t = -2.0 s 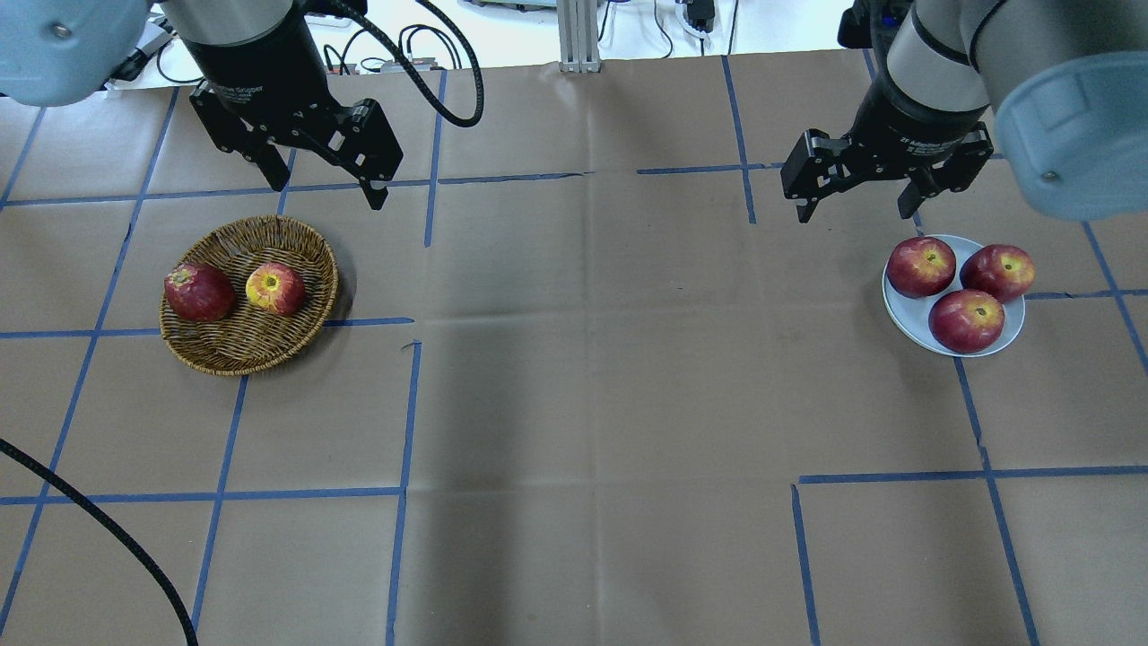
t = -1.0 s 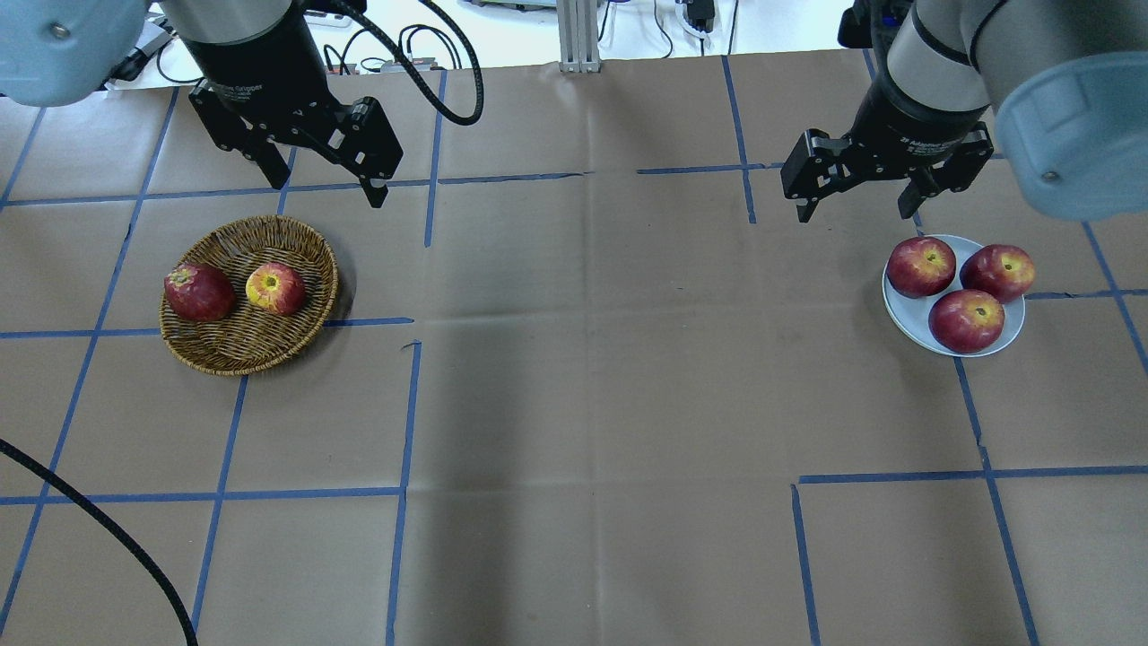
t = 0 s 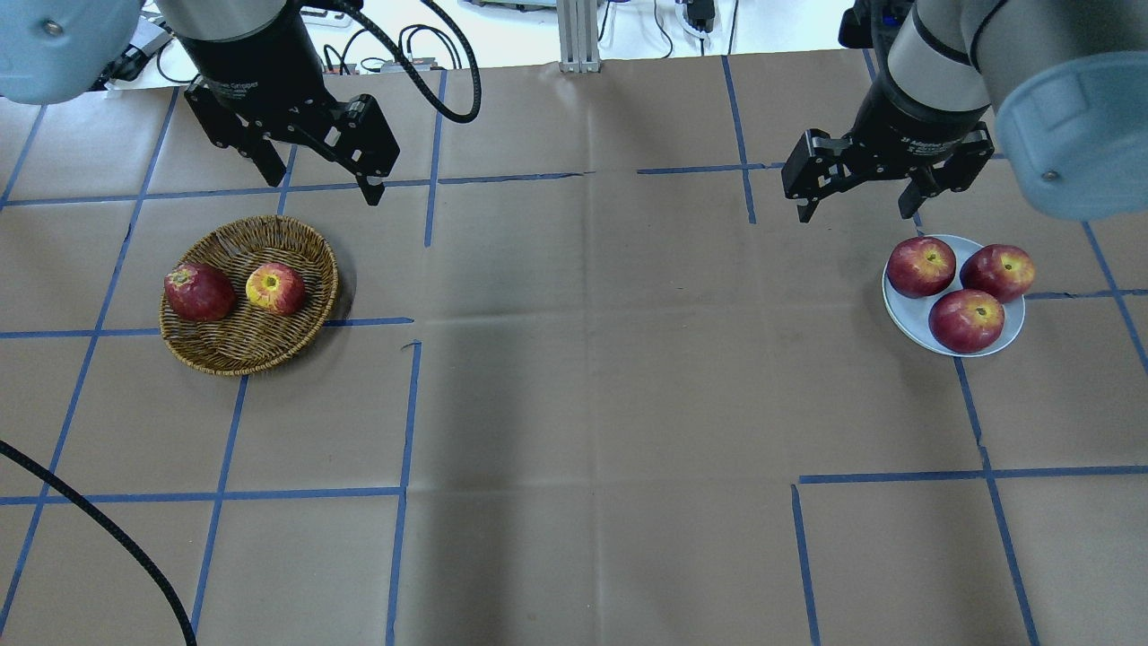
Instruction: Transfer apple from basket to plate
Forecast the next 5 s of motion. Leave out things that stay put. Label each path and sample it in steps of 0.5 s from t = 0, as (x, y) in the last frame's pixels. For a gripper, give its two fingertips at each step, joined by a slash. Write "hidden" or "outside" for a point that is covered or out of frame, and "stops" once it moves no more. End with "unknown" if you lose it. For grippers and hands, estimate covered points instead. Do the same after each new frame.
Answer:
yellow-red apple: (274, 289) (274, 289) (274, 289) (274, 289) (274, 289) (282, 271) (341, 254) (473, 254) (566, 274) (584, 283) (588, 285)
robot's left gripper: (284, 182)/(373, 198) (271, 193)/(349, 214) (219, 237)/(279, 260) (221, 275)/(274, 297) (248, 290)/(295, 310) (265, 295)/(297, 308) (322, 252)/(354, 262) (469, 264)/(504, 271) (549, 283)/(582, 289) (566, 294)/(598, 301) (560, 294)/(606, 304)

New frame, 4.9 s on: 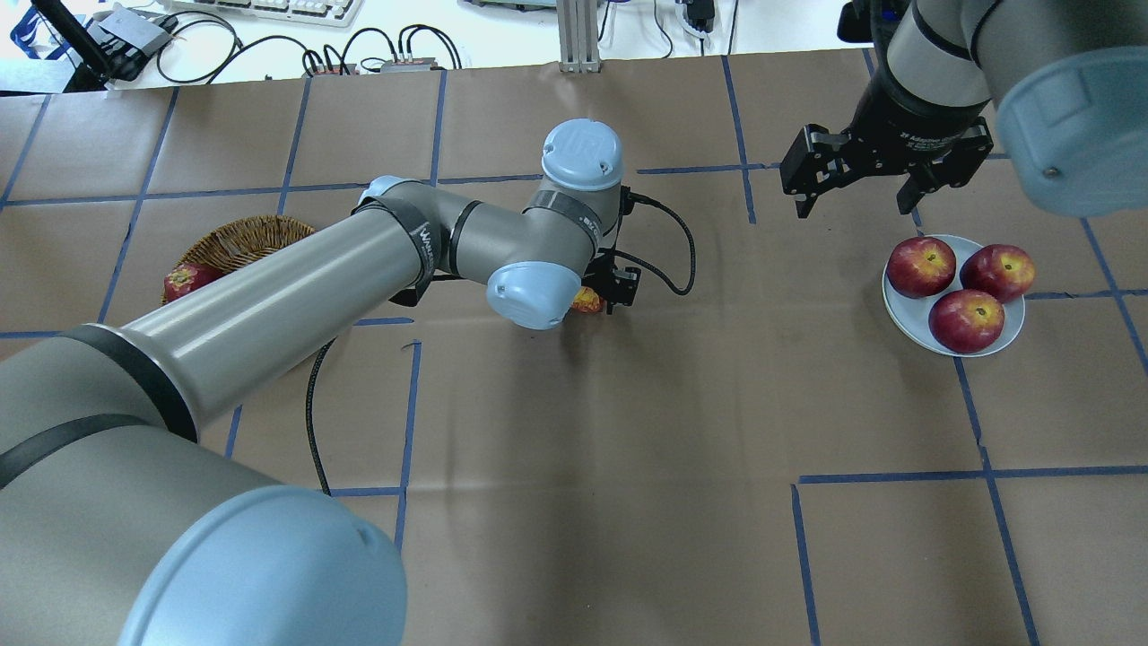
yellow-red apple: (588, 285) (588, 285) (588, 285) (588, 285) (588, 285) (588, 285) (588, 285) (593, 281) (608, 265) (706, 230) (880, 229)
robot's left gripper: (564, 297)/(602, 305) (540, 261)/(603, 273) (387, 191)/(469, 211) (280, 184)/(368, 205) (281, 179)/(367, 198) (284, 179)/(369, 198) (287, 187)/(371, 206) (288, 188)/(371, 207) (289, 190)/(372, 210) (280, 191)/(364, 209) (266, 190)/(350, 205)
robot's right gripper: (804, 209)/(897, 206) (804, 212)/(897, 209) (805, 208)/(898, 205) (754, 208)/(845, 209) (632, 226)/(713, 231) (571, 251)/(640, 256) (564, 273)/(626, 277) (568, 285)/(623, 289) (582, 272)/(618, 275) (680, 228)/(721, 230) (860, 227)/(905, 224)

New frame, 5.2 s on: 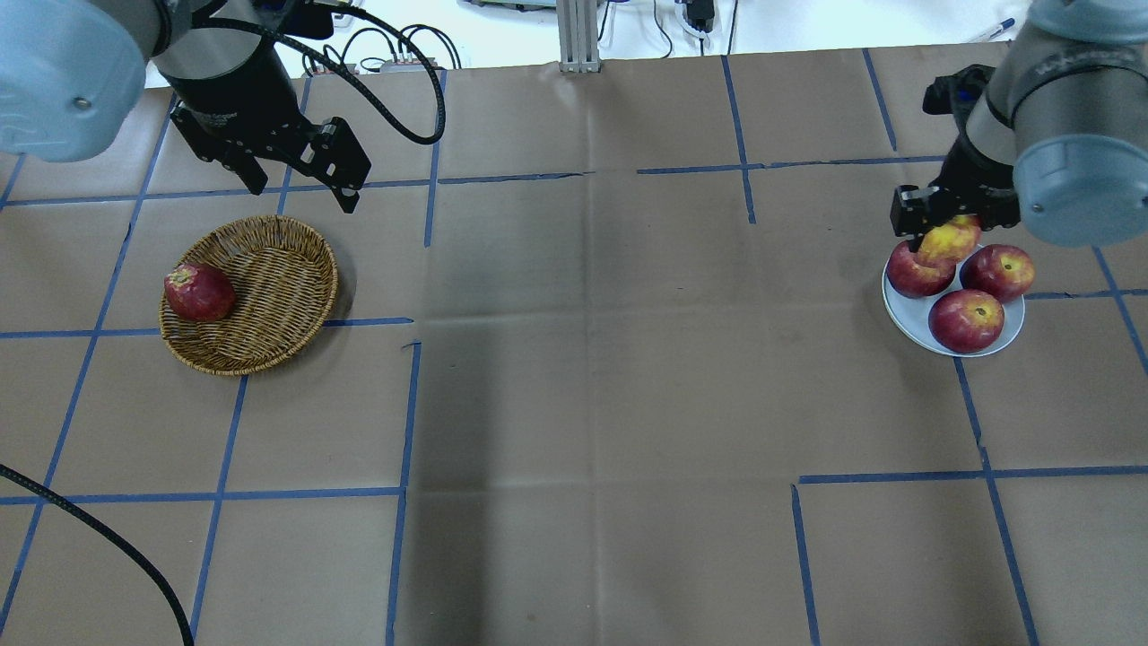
yellow-red apple: (949, 235) (986, 249) (998, 257) (992, 260) stops
robot's right gripper: (913, 241)/(957, 238) (967, 254)/(1010, 250) (963, 263)/(1004, 259) (960, 265)/(1000, 262) (954, 258)/(1018, 252) (967, 213)/(1045, 205) (927, 196)/(1015, 186) (827, 215)/(919, 204) (805, 216)/(899, 205) stops

